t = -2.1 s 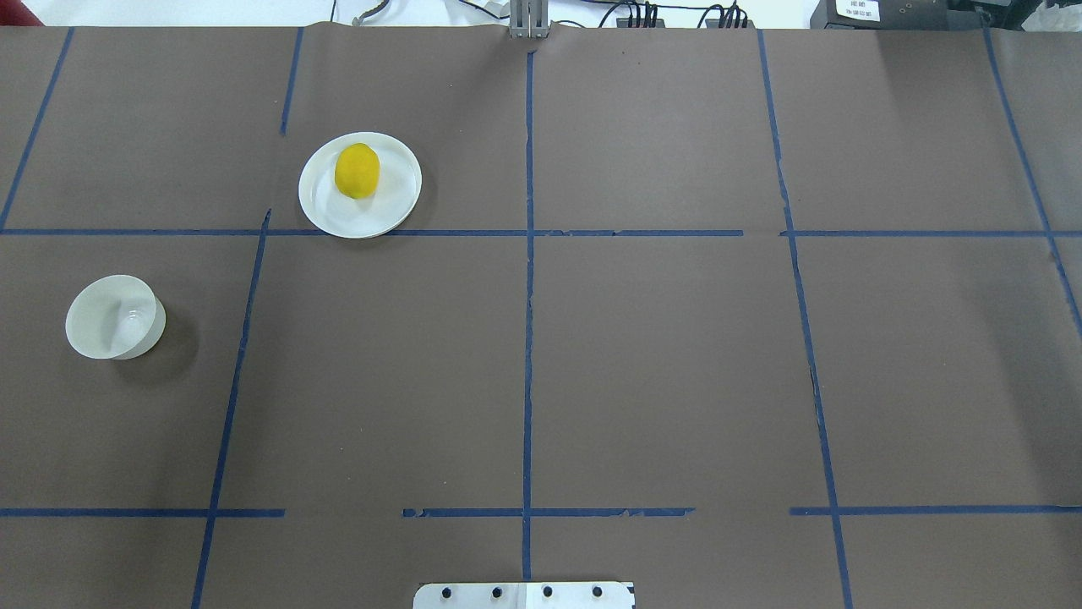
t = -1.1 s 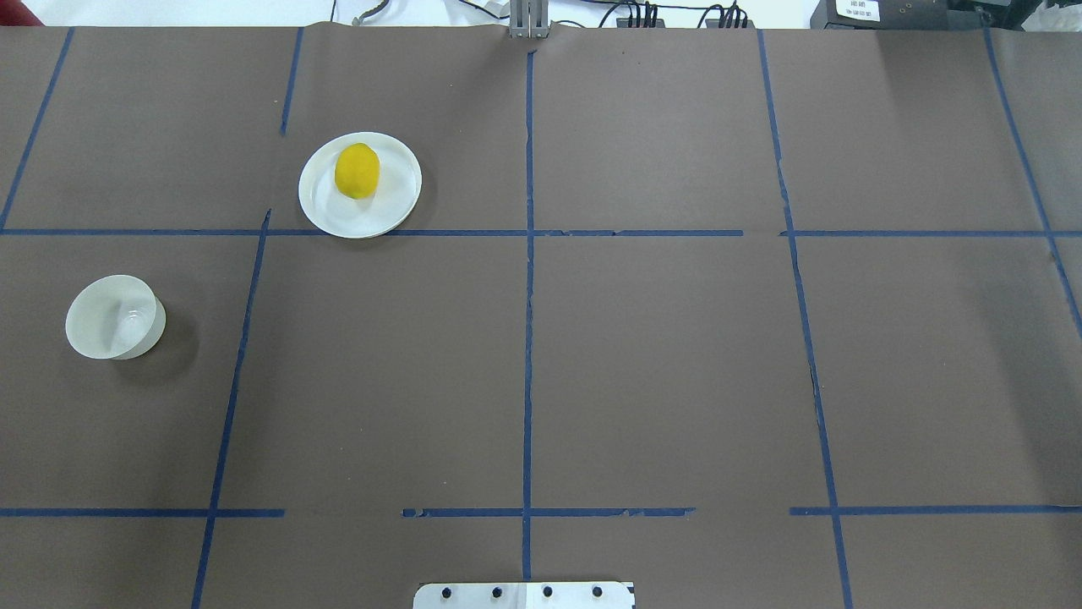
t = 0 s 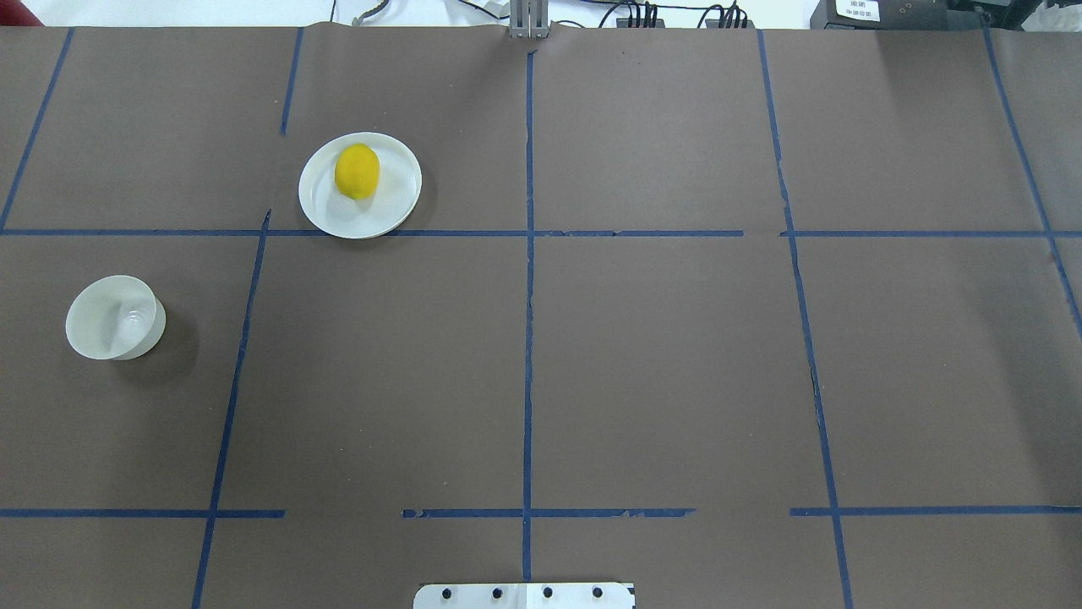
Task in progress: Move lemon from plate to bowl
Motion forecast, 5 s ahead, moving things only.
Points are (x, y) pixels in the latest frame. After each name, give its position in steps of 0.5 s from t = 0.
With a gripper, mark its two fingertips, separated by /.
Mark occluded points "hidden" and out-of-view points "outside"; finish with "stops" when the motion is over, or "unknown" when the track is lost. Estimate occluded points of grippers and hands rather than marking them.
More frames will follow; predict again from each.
yellow lemon: (357, 171) (357, 171) (357, 171) (357, 171) (357, 171) (354, 172) (291, 194) (195, 229) (140, 268) (96, 310) (106, 328)
robot's left gripper: outside (149, 160)/(205, 159) (292, 149)/(349, 139) (332, 171)/(389, 161) (328, 172)/(384, 165) (328, 176)/(380, 172) (323, 165)/(363, 160) (192, 211)/(238, 209) (75, 296)/(125, 295) (73, 312)/(122, 311) (68, 314)/(129, 313)

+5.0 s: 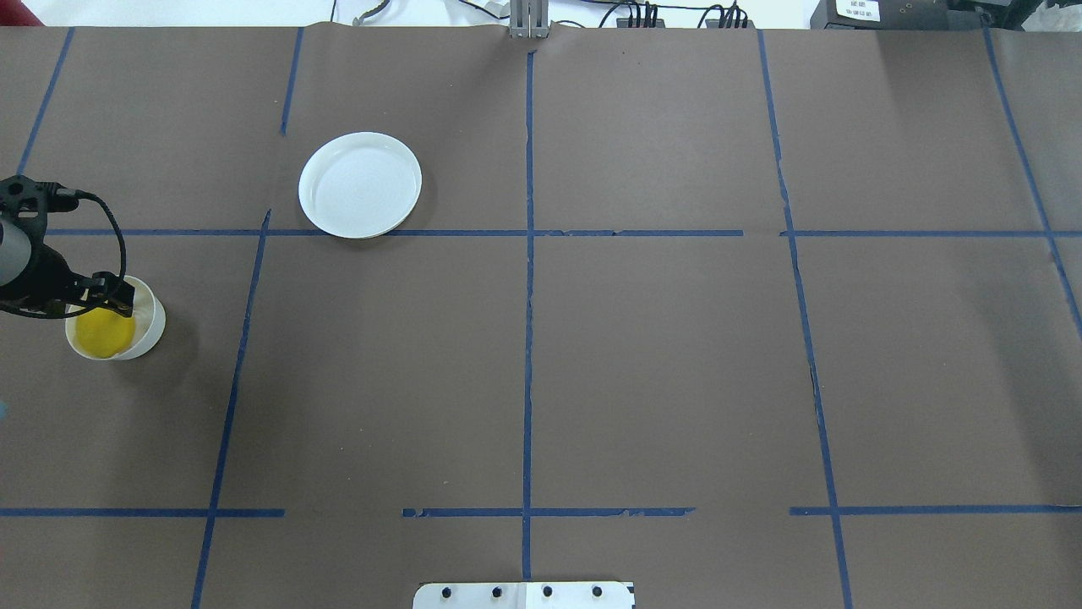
robot's left gripper: (71, 314)/(127, 313) (58, 325)/(124, 328) outside outside outside outside outside outside outside stops

